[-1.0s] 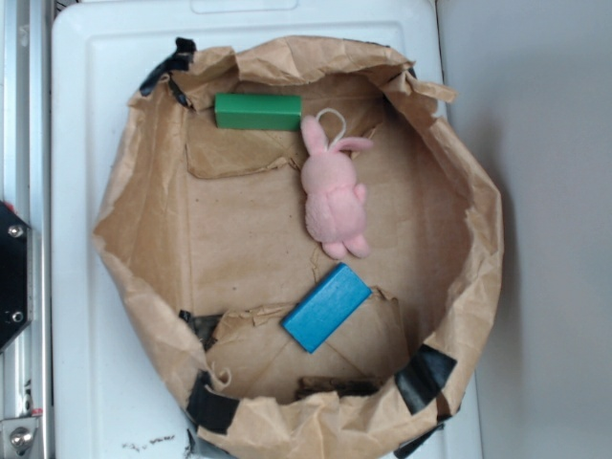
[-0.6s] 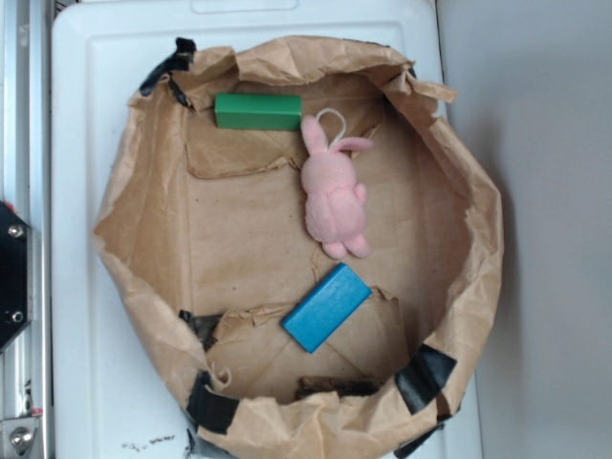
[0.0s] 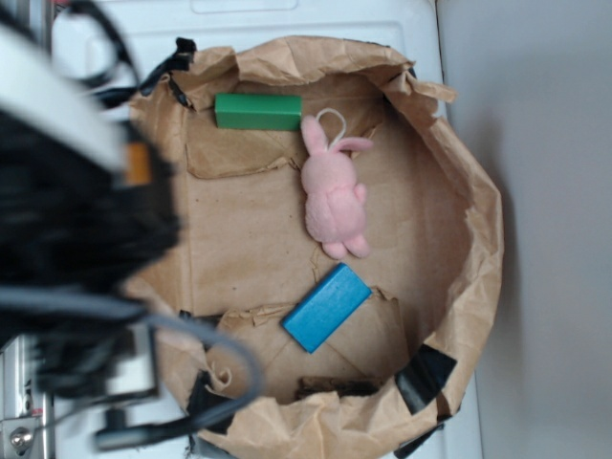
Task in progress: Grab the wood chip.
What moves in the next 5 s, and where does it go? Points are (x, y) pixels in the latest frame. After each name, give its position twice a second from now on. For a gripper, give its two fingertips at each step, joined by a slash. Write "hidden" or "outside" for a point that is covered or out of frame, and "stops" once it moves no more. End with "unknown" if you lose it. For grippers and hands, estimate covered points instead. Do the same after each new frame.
blue block: (326, 308) (326, 308) (326, 308) (326, 308) (326, 308) (326, 308) (326, 308) hidden hidden hidden (306, 289)
black robot gripper: (139, 172)/(139, 239) (163, 164)/(163, 235) (273, 206)/(268, 273) (378, 225)/(378, 292) (395, 209)/(390, 276) (396, 178)/(379, 244) (368, 182)/(339, 244) (351, 247)/(312, 303) (359, 287)/(316, 335) (347, 309)/(302, 354) (339, 325)/(306, 378)

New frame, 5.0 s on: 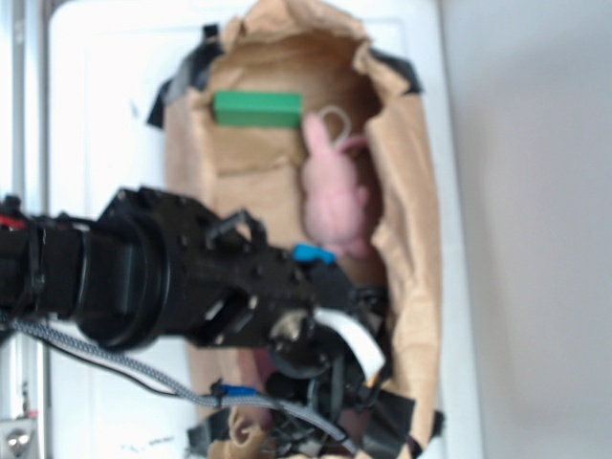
black robot gripper: (339, 325)/(306, 378) (359, 333)/(334, 386) (392, 287)/(368, 339) (356, 246)/(325, 299) (320, 206)/(282, 258) (323, 280)/(296, 335) (335, 332)/(319, 384) (347, 362)/(340, 399) (381, 306)/(375, 336) (421, 228)/(415, 255) (445, 182)/(438, 206)

